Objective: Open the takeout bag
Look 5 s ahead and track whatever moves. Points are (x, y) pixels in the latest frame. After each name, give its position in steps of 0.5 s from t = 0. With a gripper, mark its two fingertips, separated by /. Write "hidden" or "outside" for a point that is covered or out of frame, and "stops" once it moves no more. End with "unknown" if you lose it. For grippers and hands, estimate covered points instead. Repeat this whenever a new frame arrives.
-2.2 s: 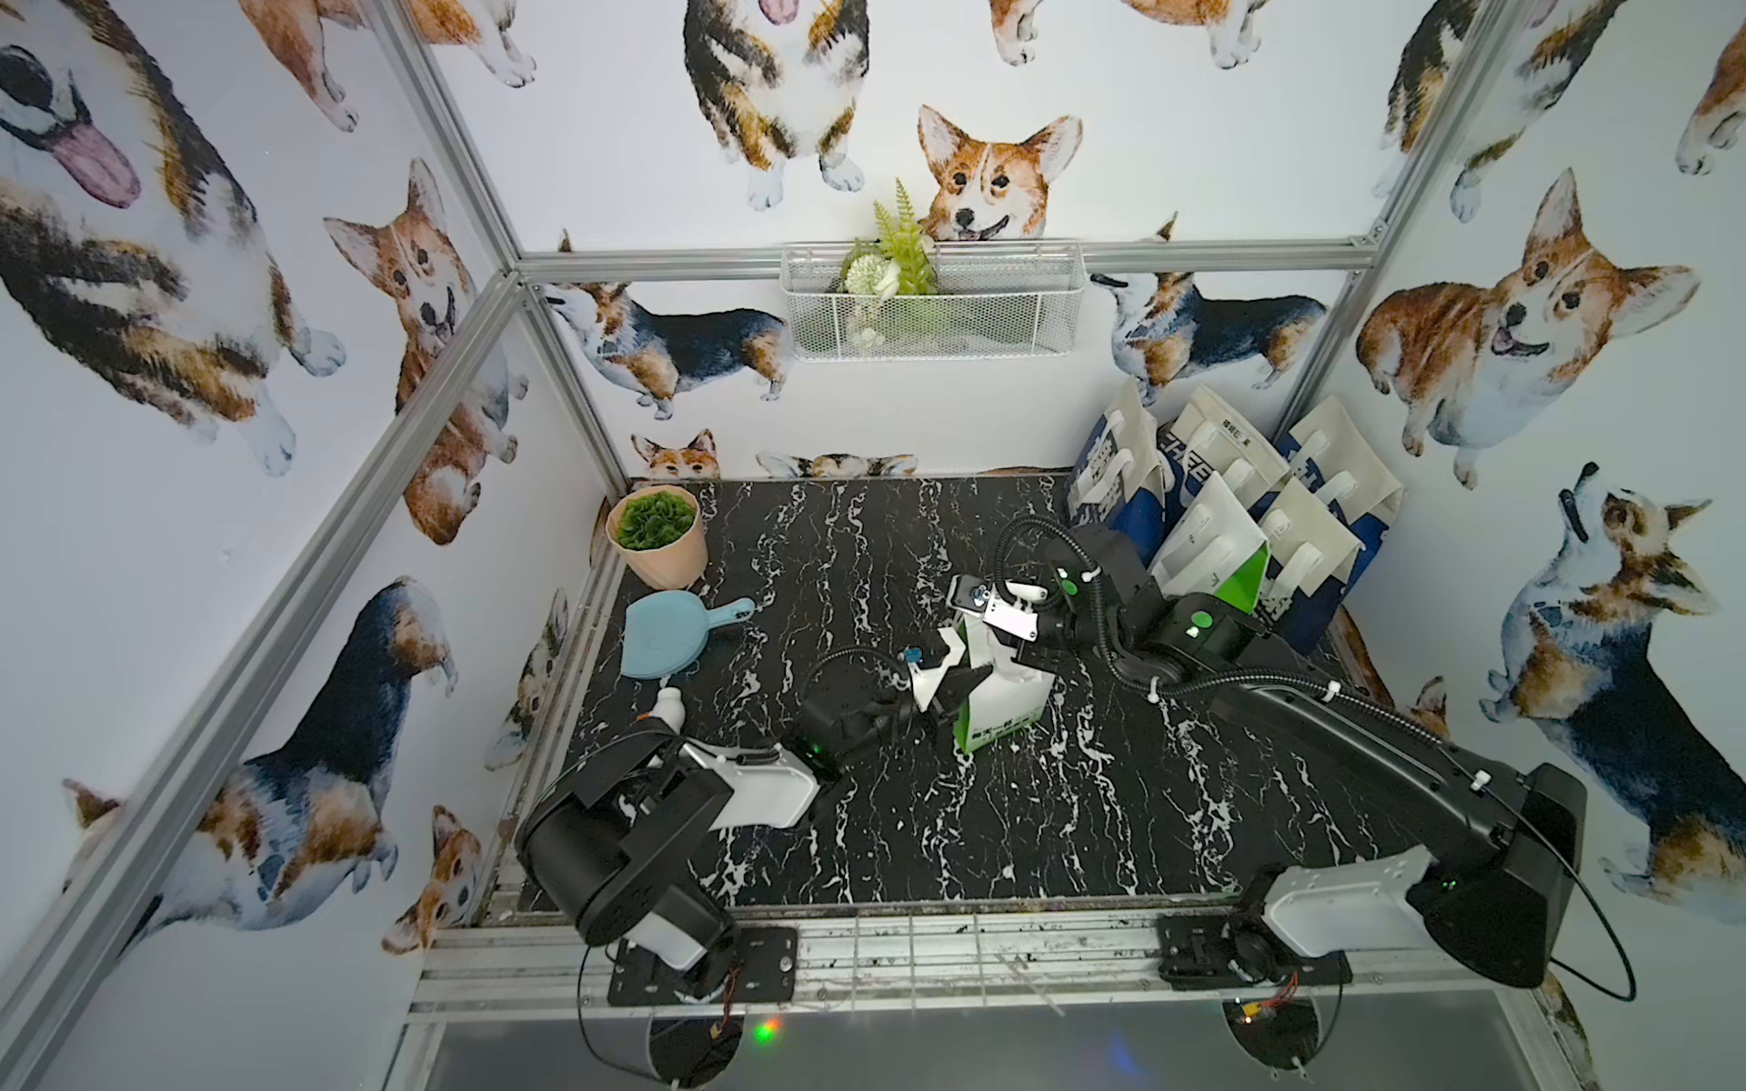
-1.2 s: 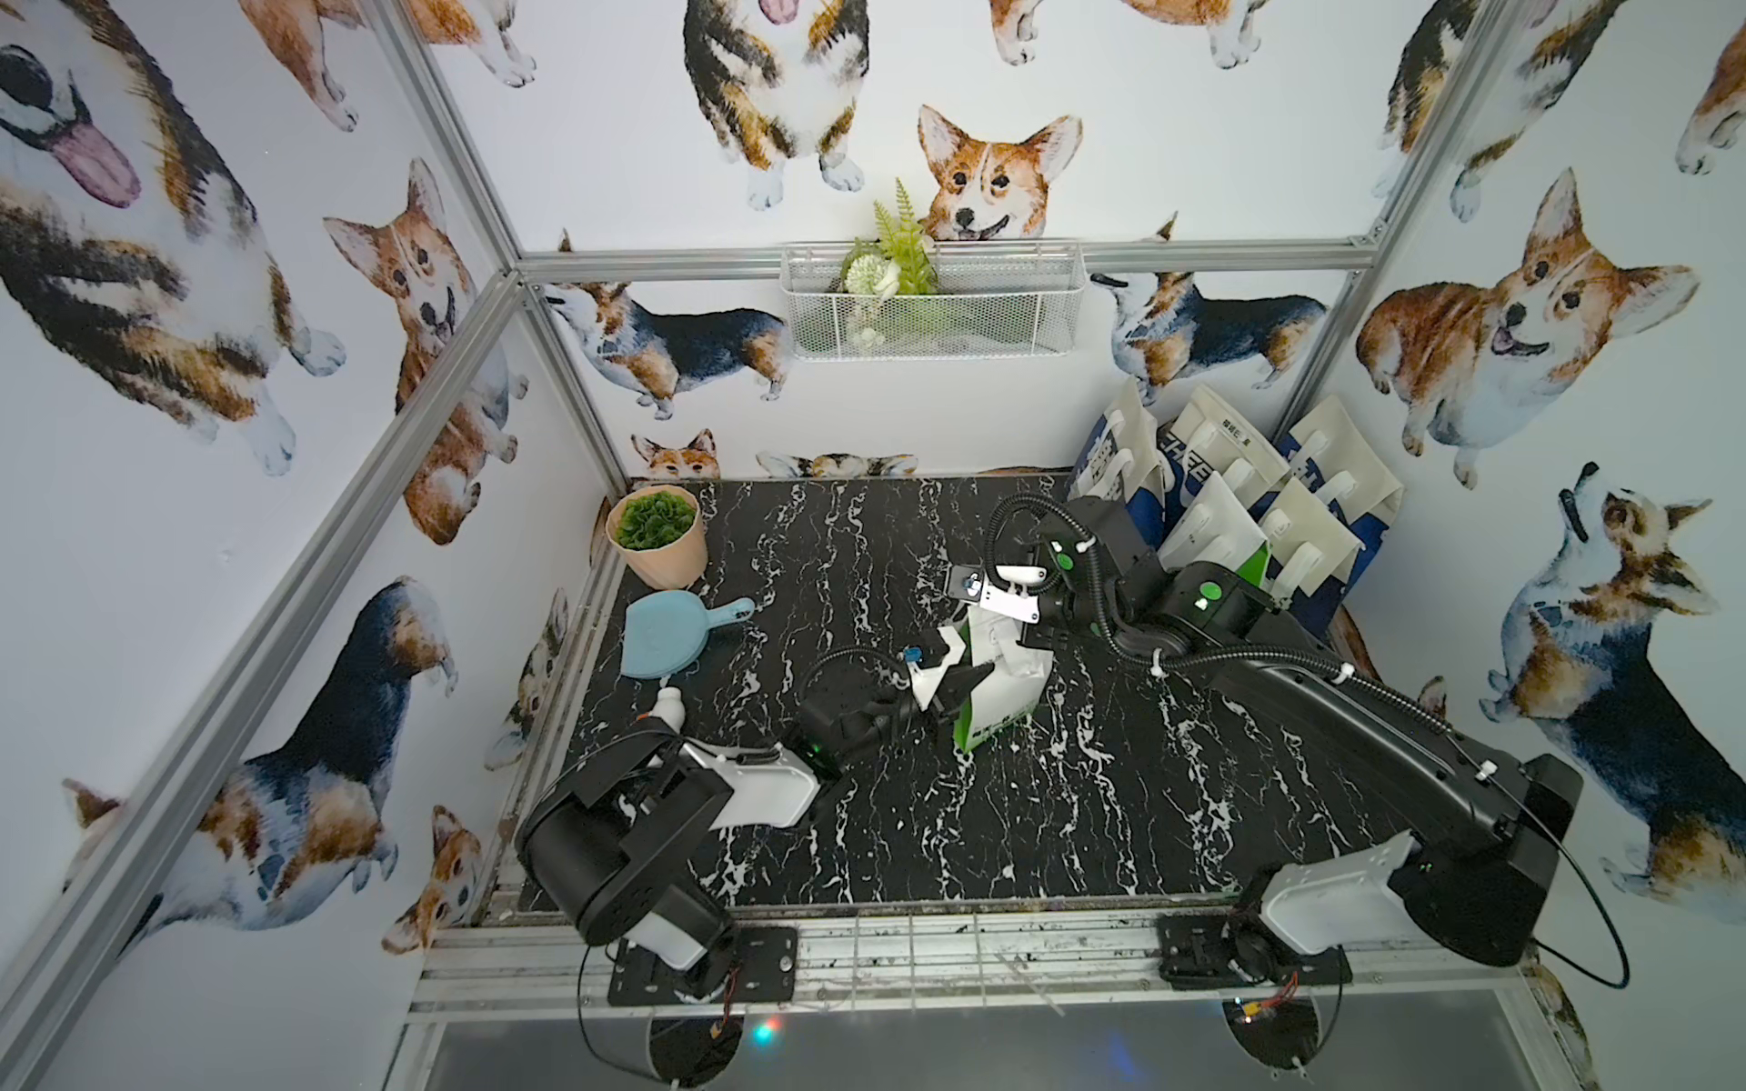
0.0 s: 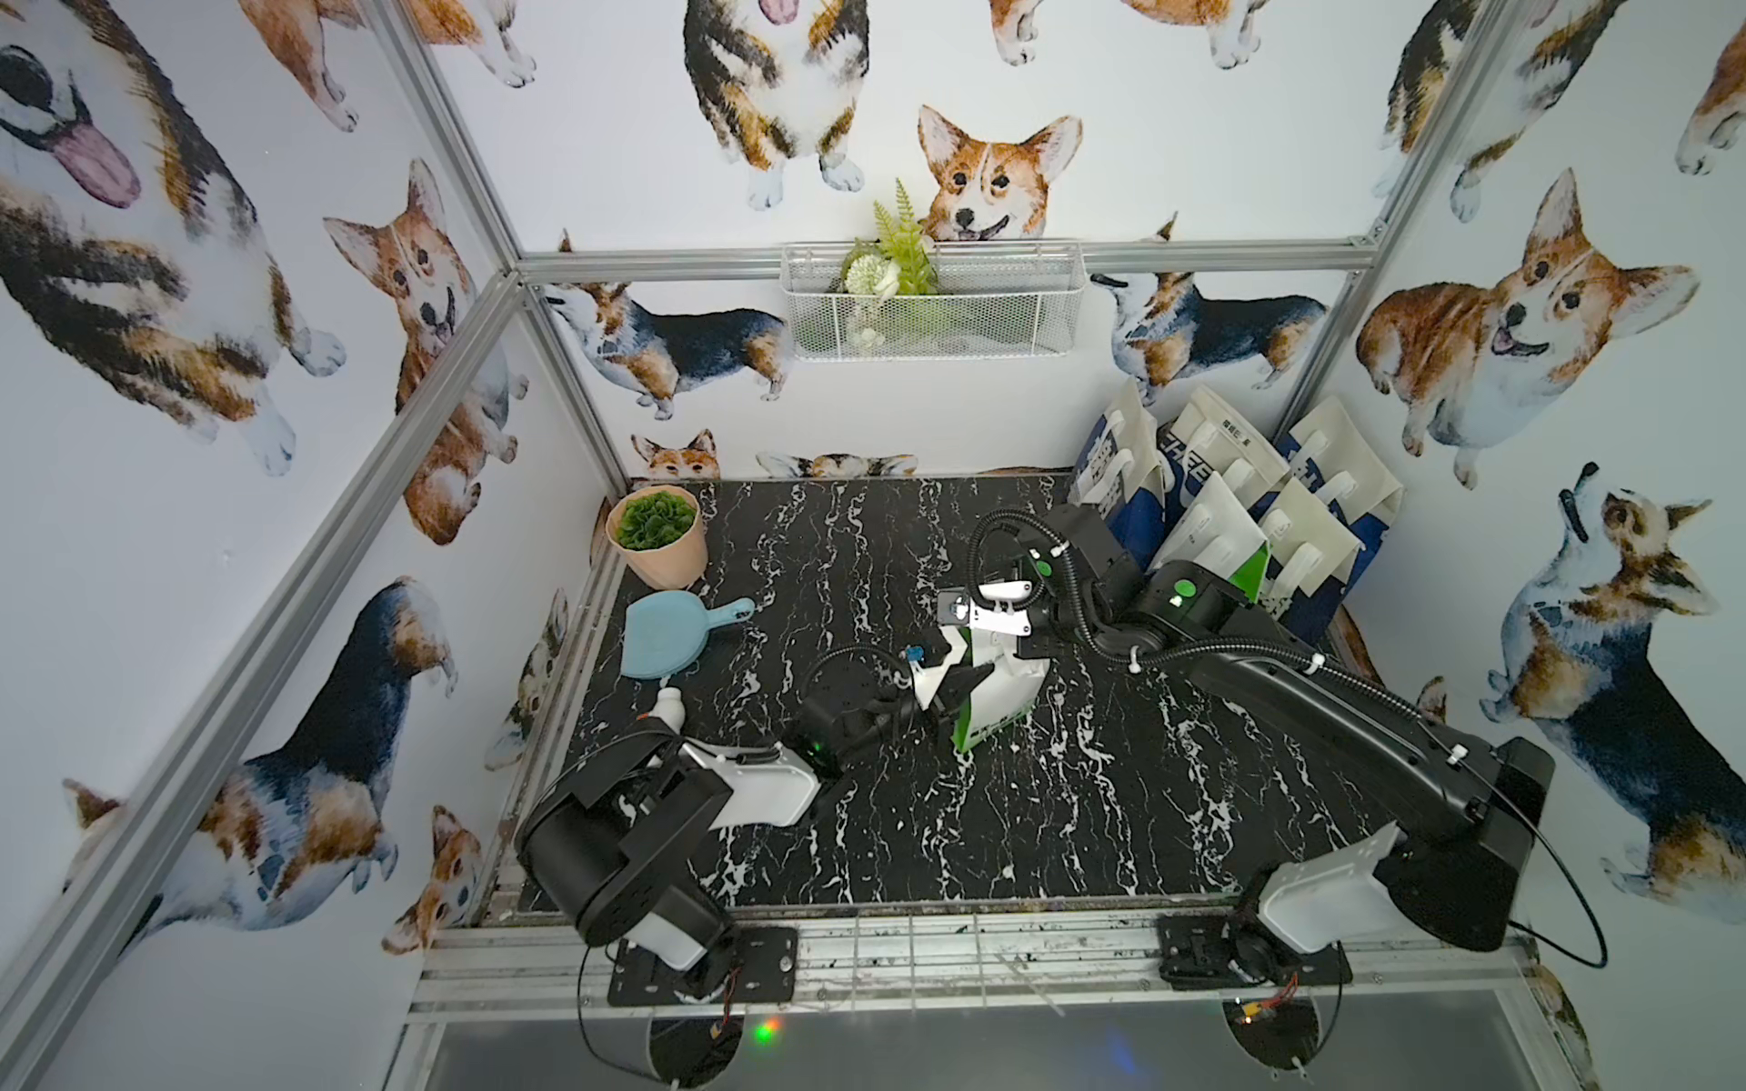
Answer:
green and white takeout bag: (996, 682) (996, 682) (996, 682) (996, 682) (996, 680) (996, 674) (998, 668) (1001, 661) (999, 656) (1000, 647) (1001, 636)
left gripper: (996, 666)/(988, 660) (996, 666)/(988, 660) (996, 663)/(988, 660) (993, 663)/(985, 660) (993, 663)/(985, 658) (994, 663)/(986, 658) (997, 665)/(989, 661) (1000, 671)/(992, 666) (1003, 679)/(995, 673) (1001, 655)/(993, 650) (996, 611)/(988, 606)
right gripper: (988, 649)/(988, 633) (988, 649)/(988, 633) (988, 646)/(988, 630) (983, 644)/(983, 628) (982, 642)/(982, 625) (985, 630)/(985, 614) (988, 619)/(988, 600) (1003, 612)/(1003, 589) (1029, 607)/(1027, 583) (1066, 631)/(1068, 611) (1110, 674)/(1121, 660)

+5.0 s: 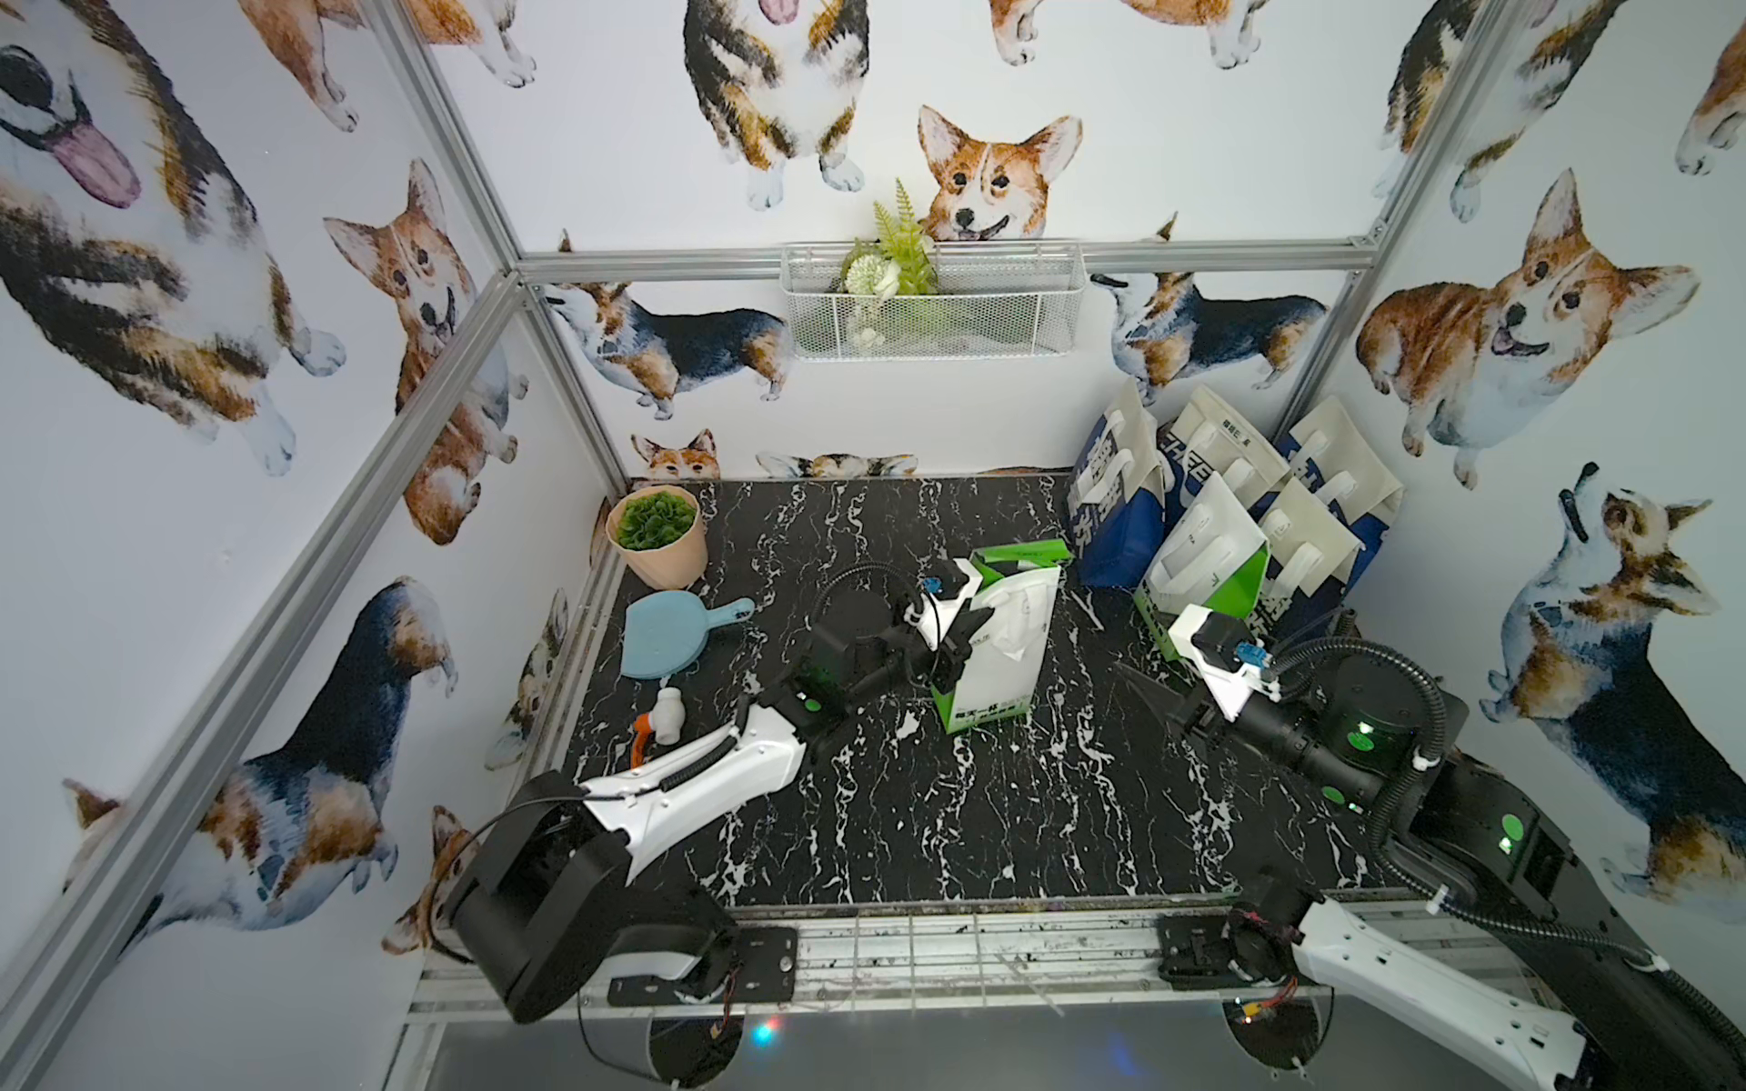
green and white takeout bag: (1001, 636) (927, 543) (848, 491) (805, 466) (772, 459) (756, 461) stops
left gripper: (996, 611)/(988, 606) (911, 510)/(903, 505) (835, 453)/(827, 447) (803, 448)/(795, 443) (776, 449)/(768, 444) (759, 453)/(751, 447) (757, 457)/(743, 449) (761, 472)/(736, 461) (788, 534)/(762, 524) (847, 655)/(832, 649) (855, 708)/(841, 700)
right gripper: (1110, 674)/(1121, 660) (1118, 682)/(1129, 671) (1105, 690)/(1116, 679) (1098, 692)/(1109, 681) (1093, 693)/(1104, 682) (1091, 693)/(1102, 682) (1092, 694)/(1103, 683) (1090, 692)/(1101, 681) (1108, 665)/(1119, 648) (1171, 609)/(1182, 579) (1195, 589)/(1206, 556)

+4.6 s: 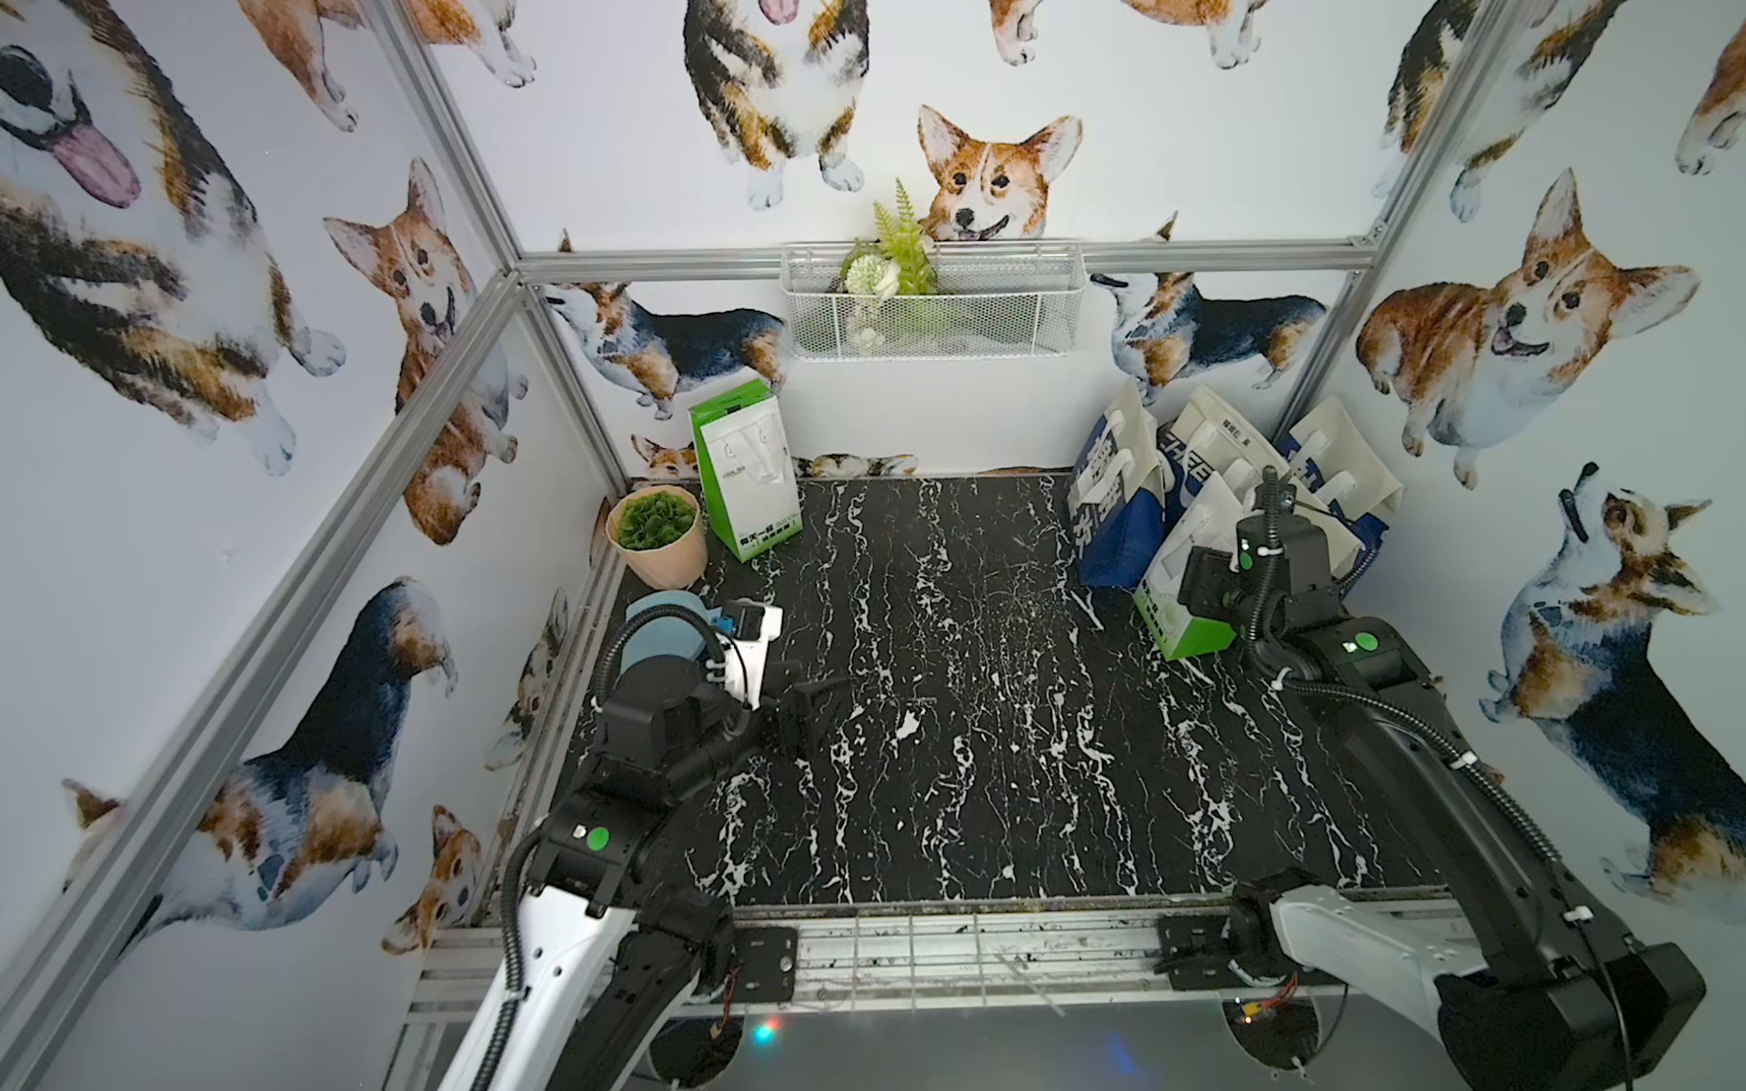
green and white takeout bag: (1200, 570) (1198, 570) (1181, 570) (1073, 616) (1007, 634) (966, 641) (969, 641) (964, 643) (941, 652) (925, 654) (921, 648)
left gripper: (859, 679)/(846, 674) (854, 715)/(840, 706) (851, 715)/(838, 706) (851, 712)/(838, 706) (850, 711)/(838, 705) (848, 709)/(837, 703) (846, 706)/(835, 700) (846, 703)/(835, 698) (849, 702)/(838, 696) (858, 691)/(847, 686) (893, 684)/(878, 676)
right gripper: (1184, 597)/(1195, 565) (1198, 586)/(1209, 554) (1184, 573)/(1198, 548) (1089, 609)/(1092, 591) (1020, 623)/(1024, 607) (993, 627)/(1000, 609) (1061, 616)/(1063, 592) (1023, 626)/(1024, 604) (998, 676)/(999, 653) (986, 710)/(987, 685) (992, 716)/(988, 691)

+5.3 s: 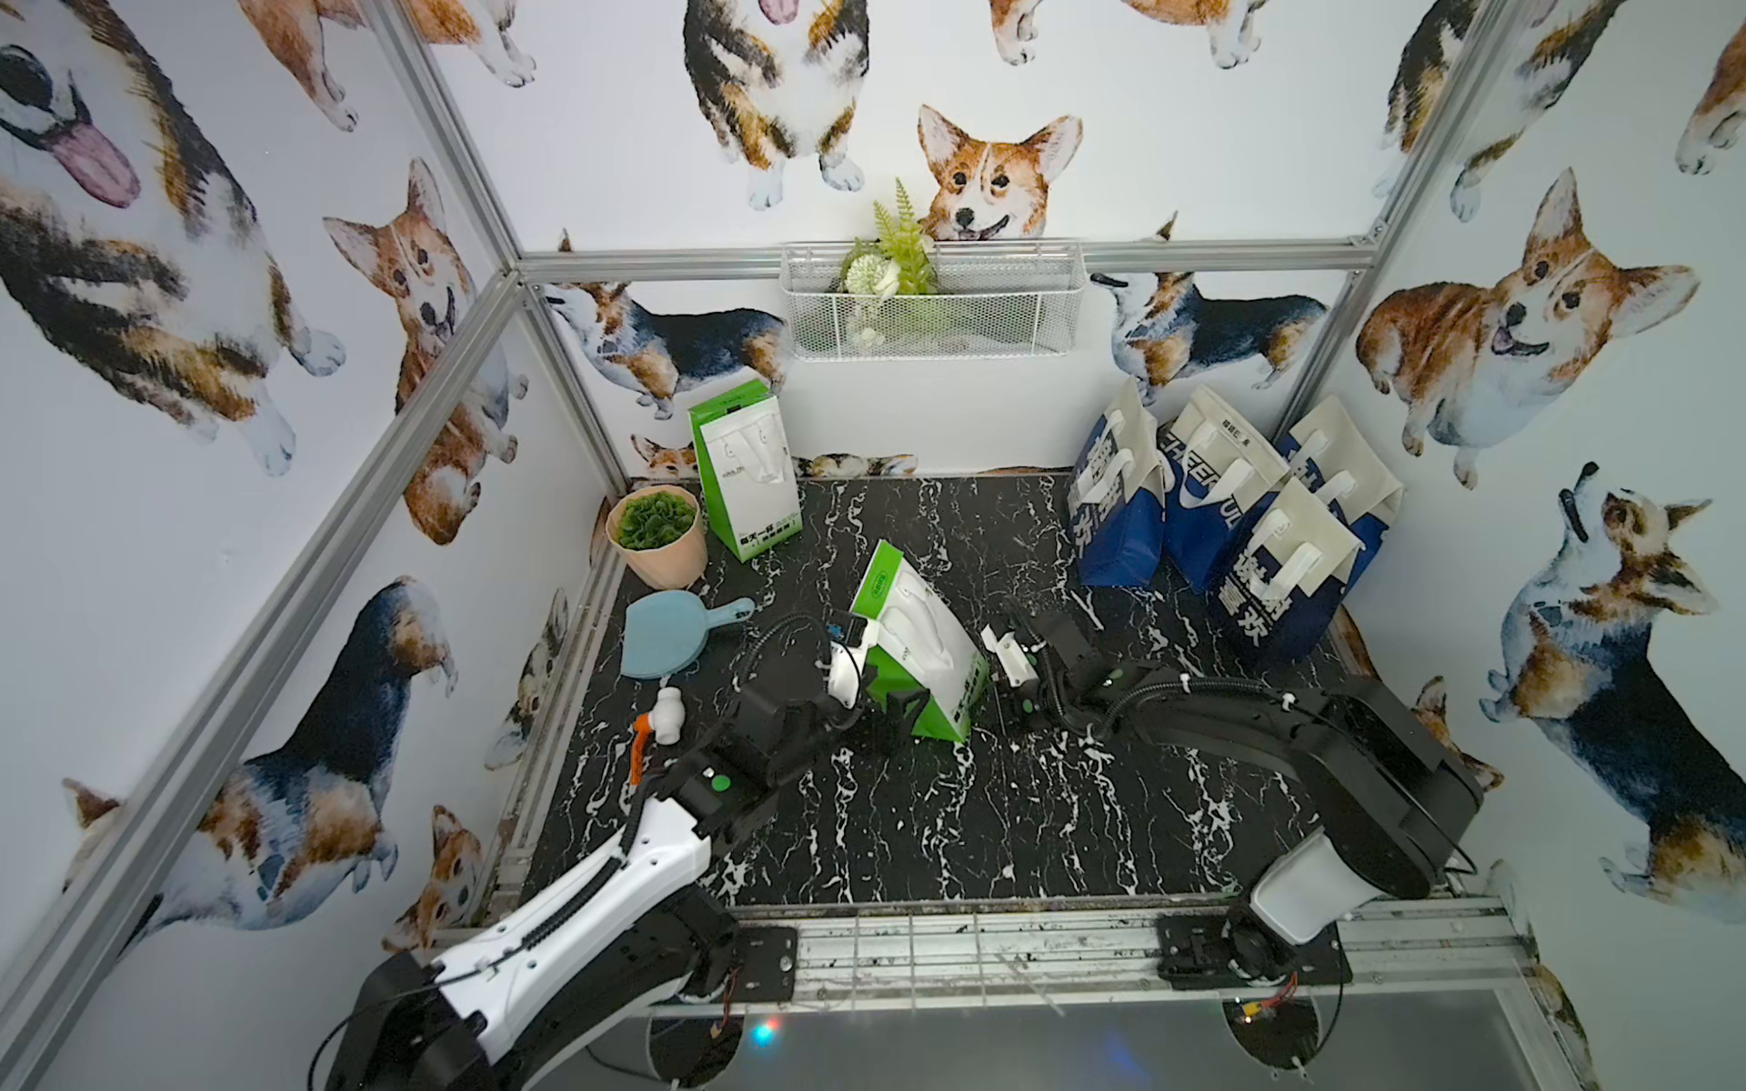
green and white takeout bag: (919, 646) (940, 649) (954, 664) (954, 673) (960, 671) (977, 676) stops
left gripper: (930, 696)/(911, 685) (928, 671)/(909, 651) (940, 678)/(915, 659) (949, 697)/(922, 677) (949, 701)/(927, 684) (958, 696)/(947, 690) stops
right gripper: (990, 717)/(985, 693) (993, 720)/(989, 695) (992, 705)/(999, 688) (1020, 697)/(1025, 682) (1041, 696)/(1049, 682) (985, 704)/(999, 696) (970, 645)/(981, 632) (949, 630)/(966, 622) (947, 616)/(966, 611) stops

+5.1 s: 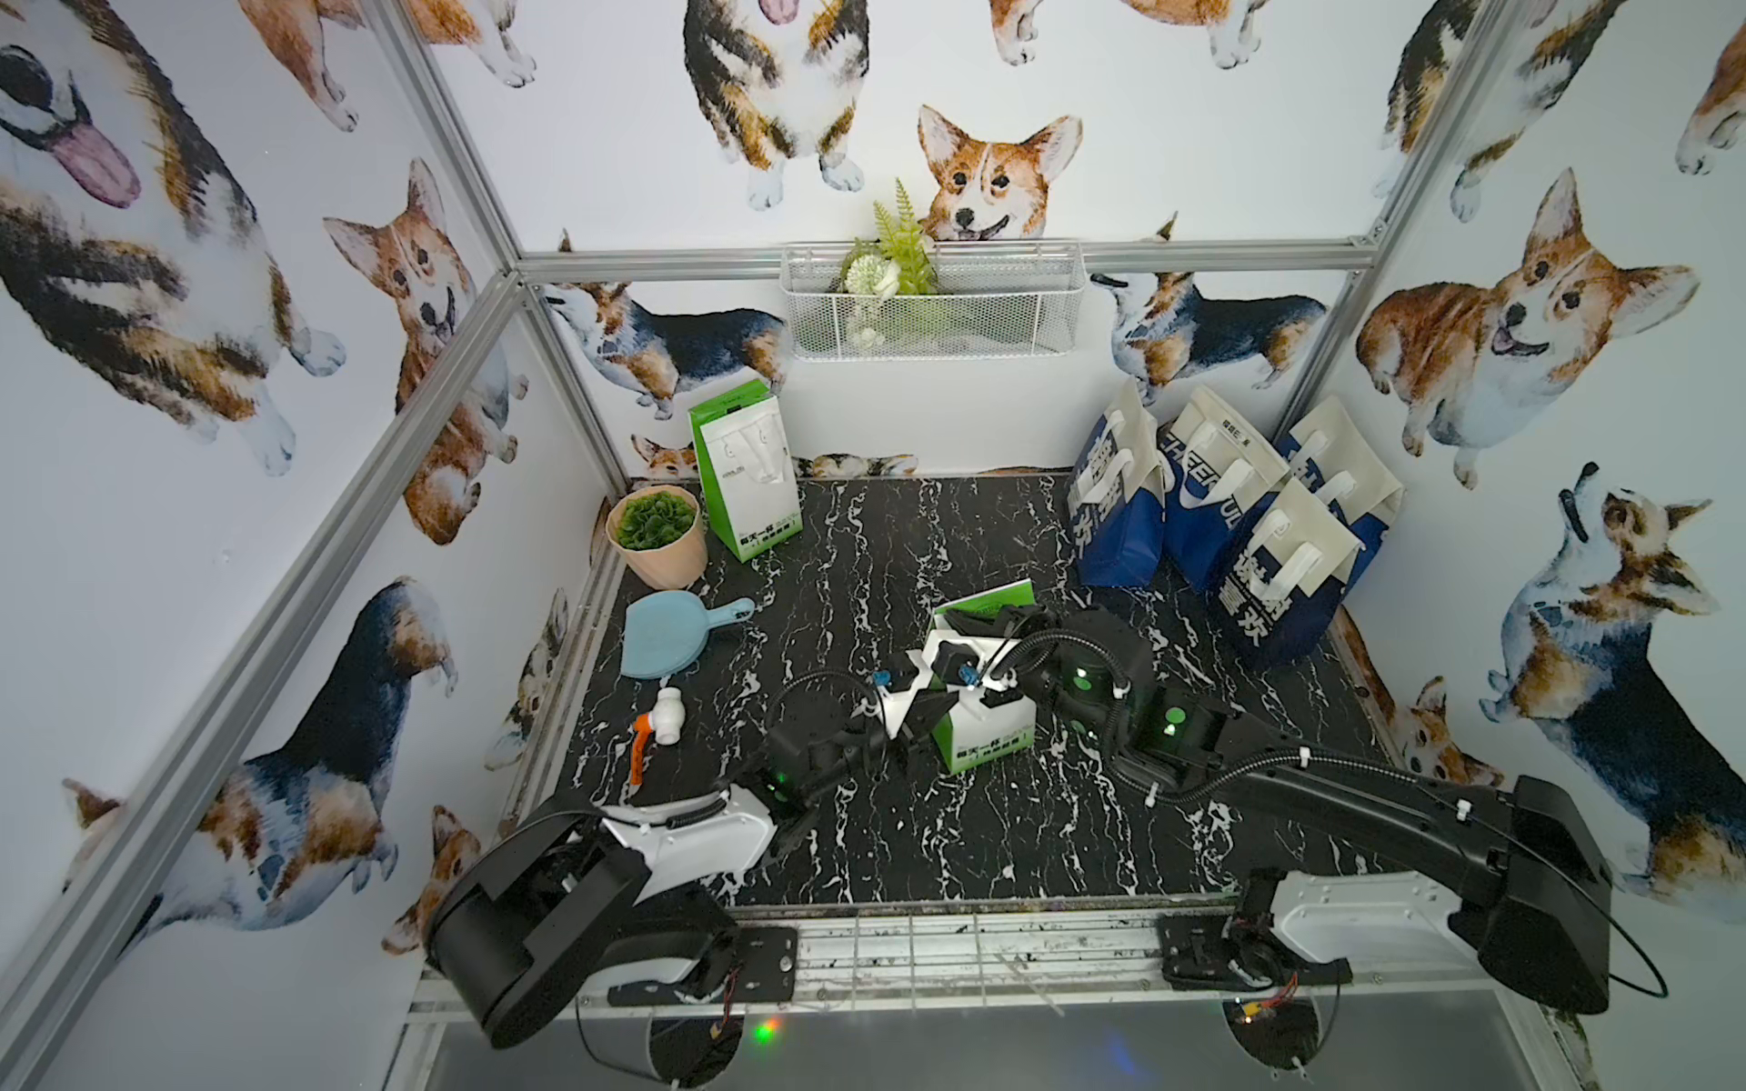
right gripper: (944, 616)/(963, 608) (955, 616)/(974, 606) (985, 657)/(990, 636) (987, 654)/(990, 634) (989, 651)/(990, 632) (990, 650)/(990, 631) (990, 654)/(990, 635) (985, 670)/(985, 651) stops

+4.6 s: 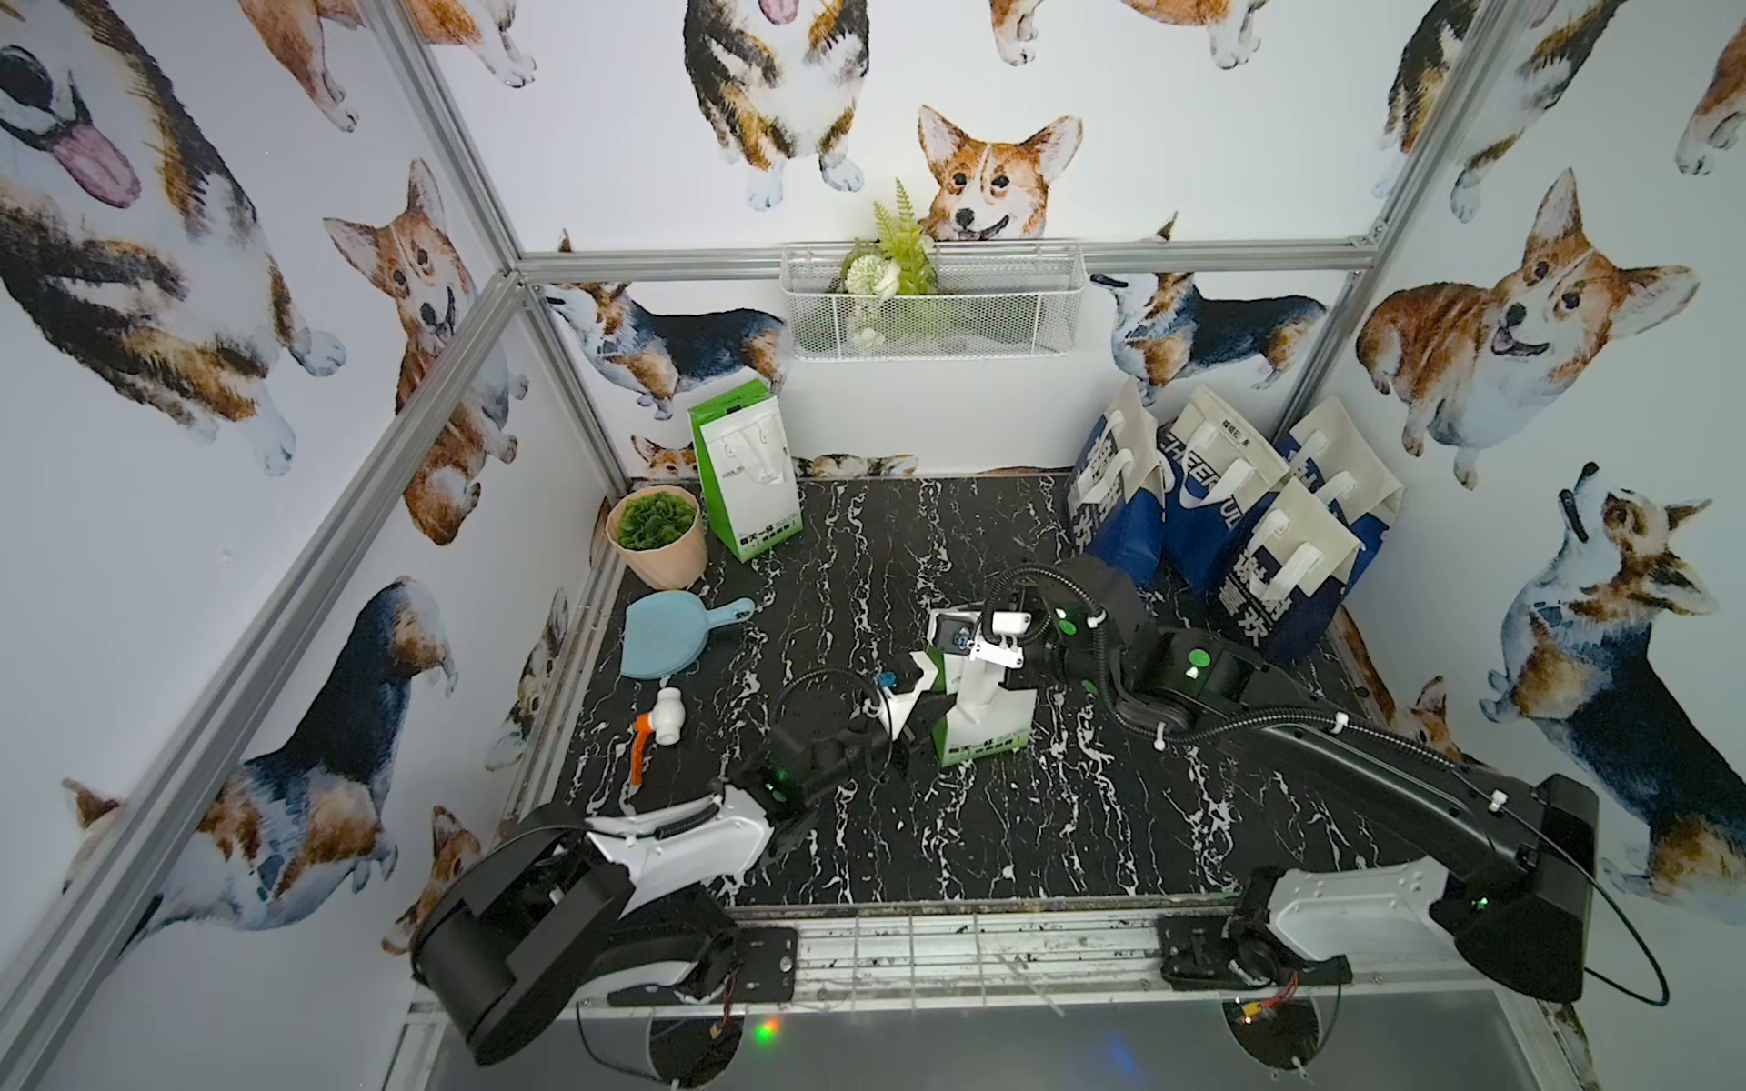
green and white takeout bag: (985, 690) (982, 690) (982, 686) (982, 678) (980, 674) (978, 671) (979, 668) (985, 668) (1018, 649) (944, 556) (883, 482)
left gripper: (960, 698)/(952, 693) (960, 698)/(952, 692) (961, 696)/(953, 690) (966, 694)/(958, 689) (970, 688)/(960, 682) (974, 683)/(962, 675) (972, 673)/(960, 665) (960, 657)/(952, 649) (977, 622)/(969, 614) (922, 540)/(913, 532) (879, 471)/(871, 462)
right gripper: (977, 676)/(977, 657) (974, 674)/(974, 655) (977, 658)/(977, 639) (987, 641)/(988, 623) (1024, 657)/(1030, 640) (1061, 673)/(1072, 658) (1084, 684)/(1097, 671) (1086, 690)/(1097, 679) stops

